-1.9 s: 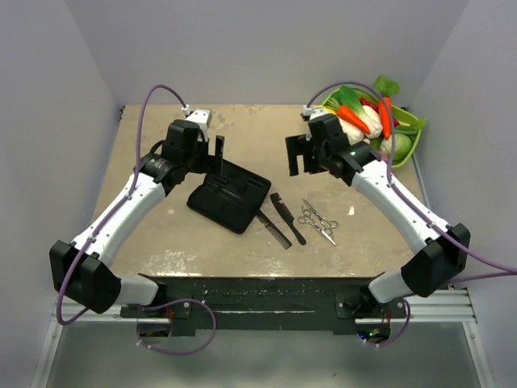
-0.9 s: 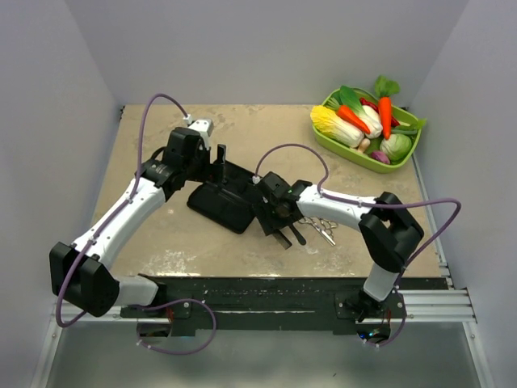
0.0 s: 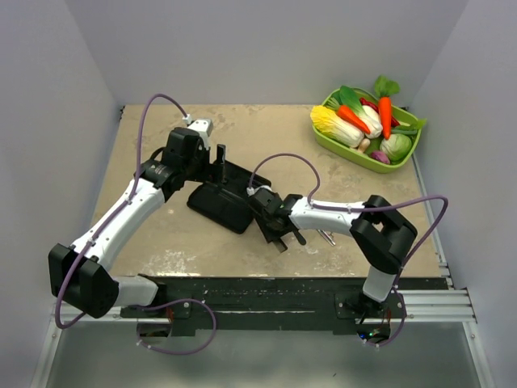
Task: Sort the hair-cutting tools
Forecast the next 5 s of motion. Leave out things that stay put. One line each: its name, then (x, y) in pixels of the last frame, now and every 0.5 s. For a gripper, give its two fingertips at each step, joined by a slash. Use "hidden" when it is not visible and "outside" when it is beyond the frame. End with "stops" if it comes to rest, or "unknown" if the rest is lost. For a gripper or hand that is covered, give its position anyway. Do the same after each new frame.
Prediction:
straight black comb: (271, 232) (268, 246) (269, 253) (268, 255) (267, 254) (267, 254) (268, 250) (270, 239) (279, 226) (273, 220) (270, 216)
robot's left gripper: (196, 169)/(224, 173) (197, 175)/(224, 179) (197, 178)/(225, 182) (198, 179)/(226, 184) (199, 180)/(226, 185) (199, 180)/(226, 185) (199, 182)/(226, 186) (225, 179)/(247, 183) (245, 191)/(259, 189) (251, 195)/(258, 193) (253, 199)/(253, 199)
robot's right gripper: (270, 238)/(278, 234) (268, 250)/(274, 247) (269, 266)/(279, 263) (272, 280)/(289, 275) (277, 284)/(290, 280) (277, 284)/(286, 281) (281, 279)/(289, 276) (285, 256)/(293, 251) (292, 244)/(299, 238) (287, 242)/(294, 235) (286, 239)/(293, 232)

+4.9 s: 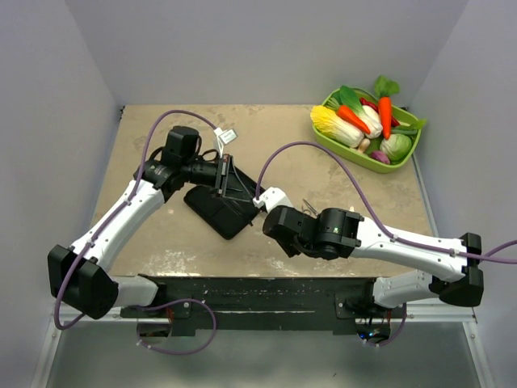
straight black comb: (271, 218) (265, 196) (251, 183) (245, 167) (248, 156) (250, 154) (250, 154) (250, 154) (253, 154) (268, 169) (282, 186)
robot's left gripper: (253, 199)/(253, 199) (252, 186)/(252, 186) (229, 176)/(230, 176) (227, 163)/(227, 163) (231, 152)/(232, 152) (232, 151)/(232, 151) (233, 151)/(233, 151) (233, 151)/(233, 151) (230, 164)/(237, 159) (196, 151)/(216, 141) (184, 180)/(206, 171)
robot's right gripper: (285, 239)/(292, 232) (274, 231)/(300, 212) (288, 171)/(316, 166) (290, 165)/(308, 167) (289, 159)/(293, 161) (286, 154)/(286, 154) (278, 153)/(278, 153) (276, 152)/(276, 152) (281, 153)/(281, 153) (293, 163)/(293, 163) (299, 186)/(299, 186)

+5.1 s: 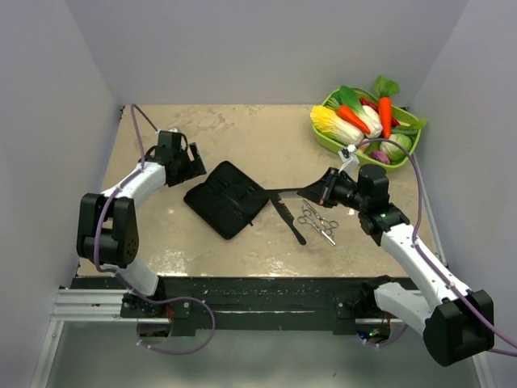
black zip case: (227, 200) (229, 200) (233, 192) (234, 188) stops
straight black comb: (285, 193) (286, 198) (283, 207) (279, 199) (273, 187) (269, 192) (267, 184) (267, 183) (267, 190) (266, 189) (260, 192)
robot's left gripper: (183, 180)/(204, 172) (191, 194)/(199, 191) (199, 202)/(199, 202) (202, 208)/(211, 205) (198, 212)/(213, 206) (200, 208)/(211, 204) (201, 208)/(210, 205) (200, 209)/(213, 206) (196, 215)/(209, 212) stops
robot's right gripper: (299, 191)/(299, 191) (301, 197)/(301, 197) (301, 204)/(301, 204) (297, 201)/(298, 201) (291, 180)/(291, 180) (286, 186)/(286, 186) (283, 179)/(283, 179) (282, 176)/(282, 176) (283, 183)/(283, 183) (282, 182)/(282, 182) (278, 187)/(278, 187)

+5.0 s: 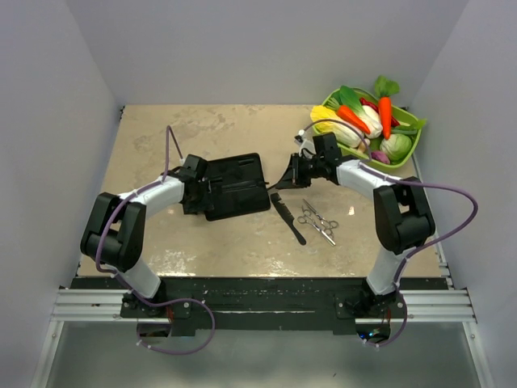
straight black comb: (259, 192) (251, 196) (243, 198) (240, 199) (240, 199) (240, 199) (239, 201) stops
robot's left gripper: (196, 215)/(209, 213) (196, 215)/(209, 213) (194, 217)/(208, 215) (191, 220)/(206, 217) (191, 220)/(206, 217) (191, 220)/(206, 217) (186, 221)/(206, 218) (189, 205)/(211, 202) stops
robot's right gripper: (277, 187)/(277, 187) (269, 196)/(269, 196) (261, 199)/(261, 199) (257, 199)/(257, 199) (253, 200)/(257, 201) (261, 198)/(273, 199) (281, 201)/(295, 200) (284, 226)/(298, 223) (277, 240)/(291, 236) (251, 225)/(266, 221) (274, 225)/(292, 221)

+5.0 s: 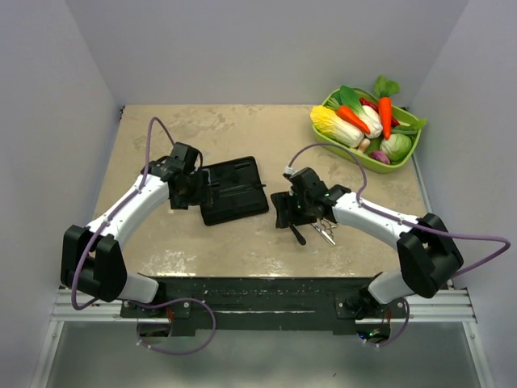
black comb with handle: (288, 218) (288, 218) (288, 219) (272, 210) (264, 204) (271, 204) (277, 205) (275, 206) (266, 213) (273, 220) (261, 217)
robot's right gripper: (277, 225)/(294, 222) (282, 231)/(300, 228) (280, 233)/(298, 230) (257, 235)/(274, 231) (234, 220)/(250, 215) (254, 205)/(273, 199) (288, 195)/(307, 194) (287, 196)/(306, 196) (271, 203)/(290, 203) (274, 226)/(294, 226) (266, 214)/(285, 209)

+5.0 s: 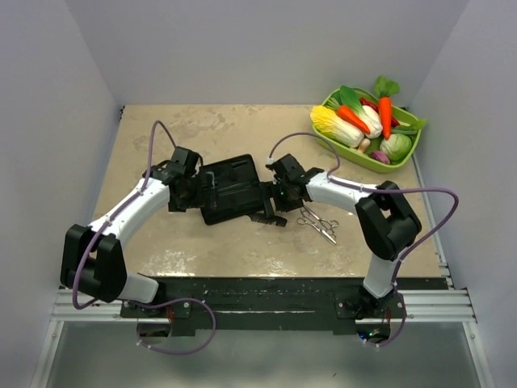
black comb with handle: (260, 217) (259, 221) (260, 224) (260, 224) (260, 224) (261, 226) (264, 240) (266, 236) (263, 221) (261, 218) (260, 217)
robot's left gripper: (186, 210)/(214, 207) (185, 209)/(213, 206) (185, 209)/(213, 205) (185, 209)/(213, 206) (186, 209)/(213, 206) (186, 209)/(213, 205) (190, 211)/(216, 207) (221, 202)/(241, 197) (242, 205)/(255, 196) (245, 204)/(252, 198) (248, 201)/(249, 201)
robot's right gripper: (266, 215)/(285, 209) (262, 233)/(279, 225) (257, 248)/(275, 237) (256, 247)/(272, 233) (260, 246)/(272, 235) (263, 244)/(269, 238) (280, 264)/(287, 258) (286, 259)/(294, 252) (288, 245)/(295, 238) (283, 242)/(289, 234) (279, 243)/(293, 227)

